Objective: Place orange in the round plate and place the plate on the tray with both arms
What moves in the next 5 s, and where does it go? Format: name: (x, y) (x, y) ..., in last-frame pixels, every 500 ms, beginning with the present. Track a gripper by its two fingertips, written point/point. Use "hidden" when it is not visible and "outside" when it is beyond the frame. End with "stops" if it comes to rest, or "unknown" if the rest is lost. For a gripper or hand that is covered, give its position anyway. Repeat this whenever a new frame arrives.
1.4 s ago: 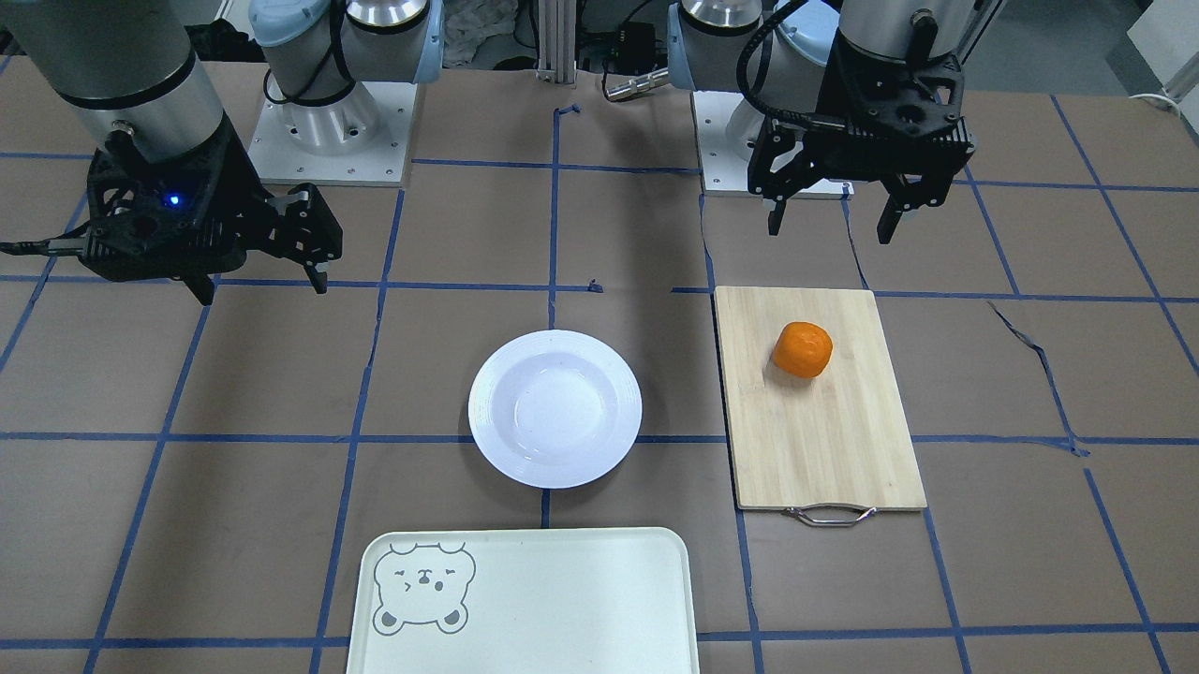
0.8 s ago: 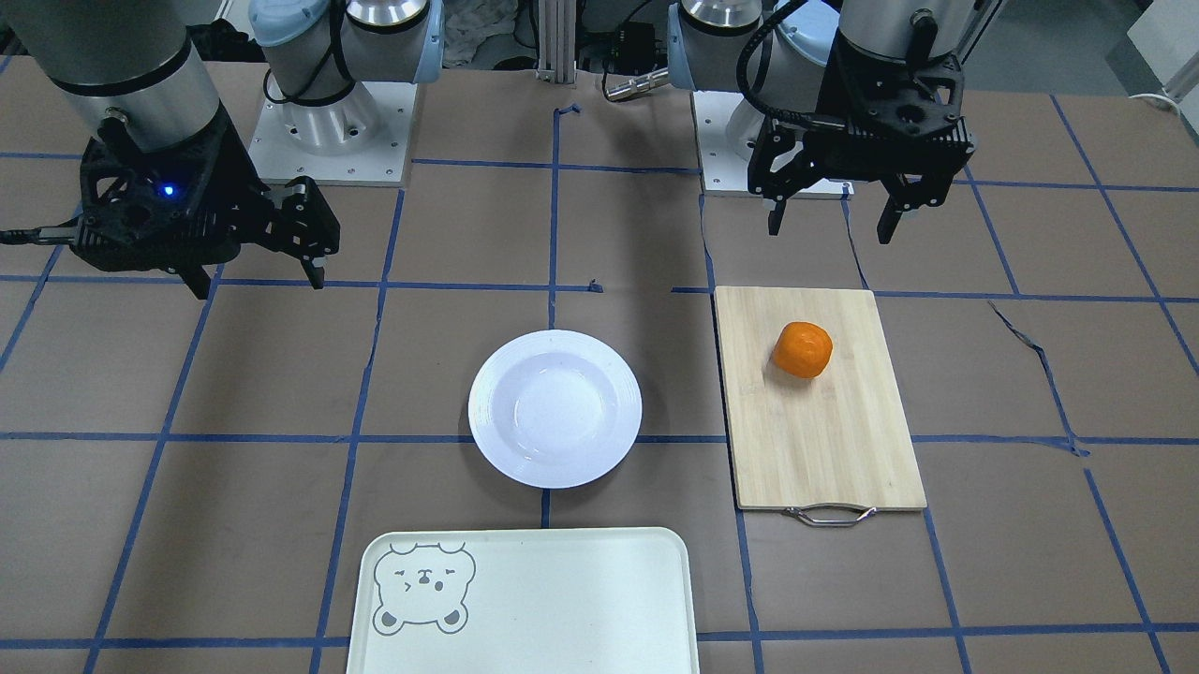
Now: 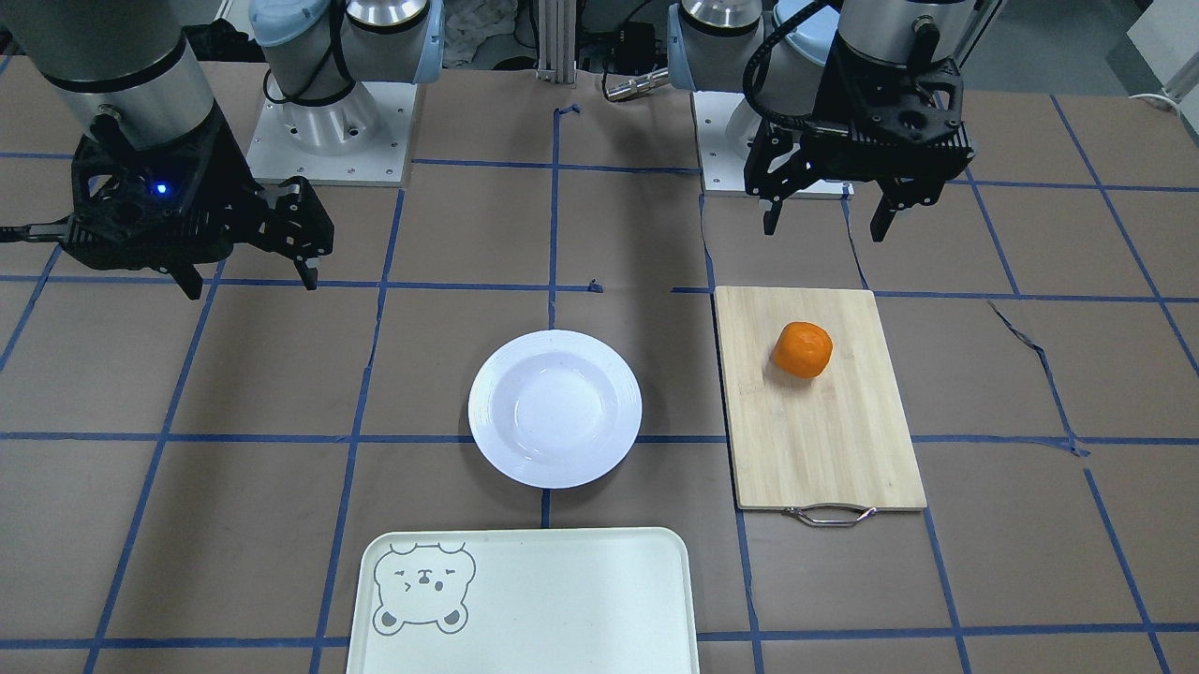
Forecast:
orange: (802, 350) (802, 350) (802, 350) (802, 350) (802, 350) (801, 355) (800, 361) (772, 365) (686, 364) (600, 364) (562, 375)
robot's left gripper: (871, 233)/(773, 228) (877, 232)/(783, 232) (880, 231)/(788, 232) (866, 234)/(779, 235) (859, 269)/(785, 260) (837, 331)/(773, 315) (824, 350)/(774, 335) (825, 362)/(776, 351) (747, 359)/(697, 358) (615, 336)/(569, 345) (562, 352)/(518, 364)
robot's right gripper: (310, 283)/(204, 291) (312, 284)/(206, 292) (313, 284)/(208, 292) (313, 283)/(208, 292) (314, 283)/(209, 292) (315, 283)/(210, 292) (316, 282)/(211, 292) (316, 282)/(211, 291) (316, 282)/(212, 291) (316, 282)/(212, 291) (327, 291)/(225, 302)

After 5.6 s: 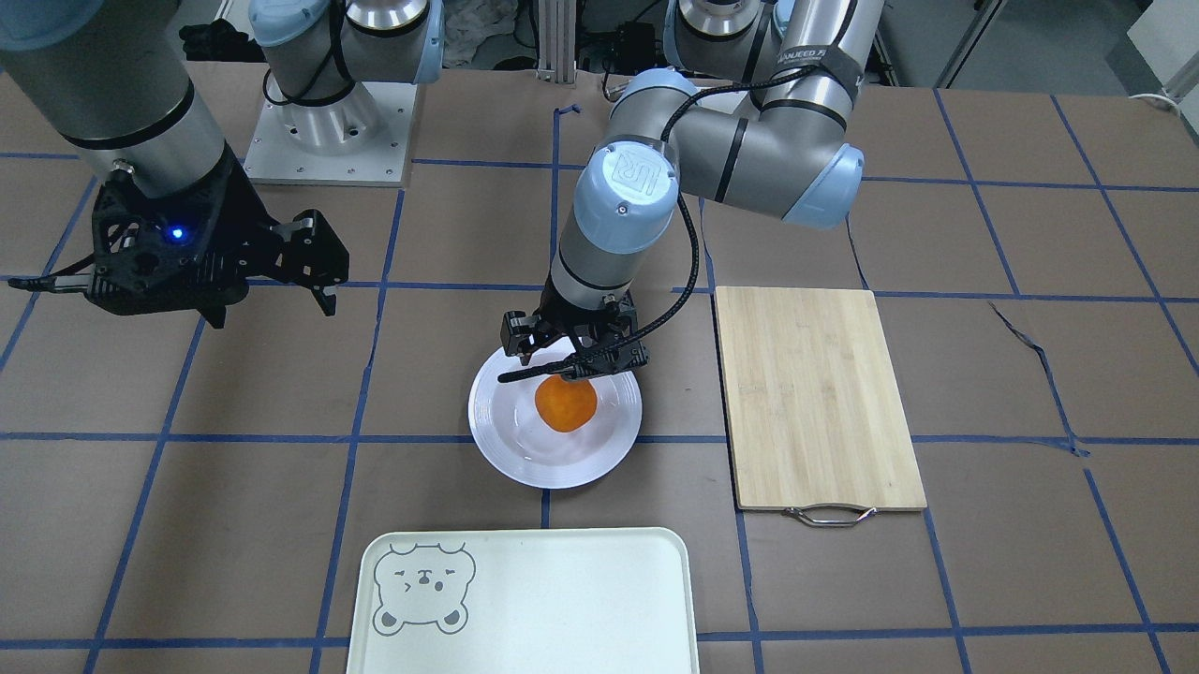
orange: (566, 401) (559, 399) (552, 397) (544, 389) (541, 384) (540, 383) (542, 384) (545, 386) (551, 397) (570, 439) (585, 490)
round white plate: (555, 408) (555, 408) (555, 408) (555, 408) (555, 408) (555, 408) (555, 408) (555, 408) (554, 412) (553, 433) (553, 480)
robot's left gripper: (582, 347)/(525, 358) (615, 308)/(539, 317) (707, 216)/(616, 205) (773, 210)/(677, 196) (845, 245)/(744, 233) (848, 246)/(750, 234) (848, 226)/(752, 218) (848, 218)/(752, 209) stops
robot's right gripper: (329, 308)/(228, 319) (329, 308)/(228, 319) (390, 365)/(305, 378) (457, 406)/(392, 415) (495, 412)/(435, 420) (510, 408)/(454, 416) (516, 408)/(468, 416) (516, 409)/(486, 414) (508, 412)/(500, 413) (505, 426)/(500, 426) (500, 441)/(496, 441)

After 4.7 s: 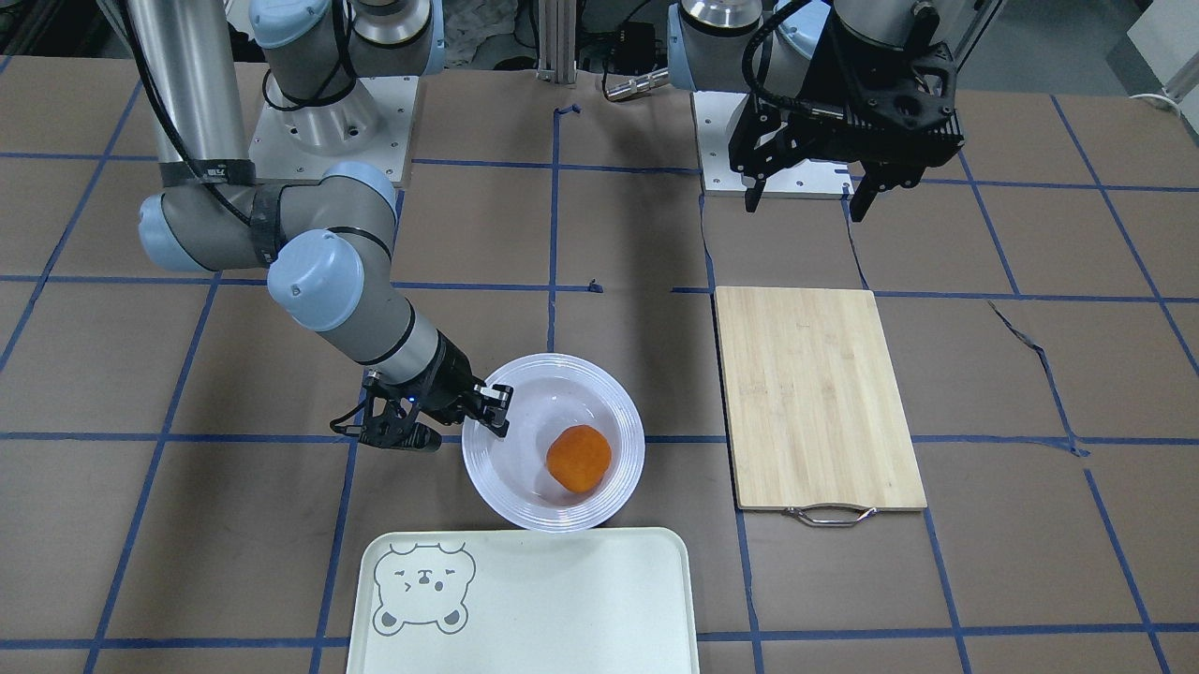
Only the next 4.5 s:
orange: (579, 459) (590, 517) (588, 567) (557, 599) (530, 612) (504, 614) (499, 618) stops
round white plate: (553, 442) (553, 513) (547, 573) (529, 614) (514, 630) (500, 635) stops
robot's right gripper: (504, 430)/(499, 430) (497, 466)/(492, 465) (494, 577)/(489, 576) (472, 620)/(468, 618) (453, 627)/(441, 622) (387, 620)/(336, 601) (310, 523)/(237, 508) (336, 289)/(244, 284) (348, 235)/(243, 244) (329, 244)/(223, 257)

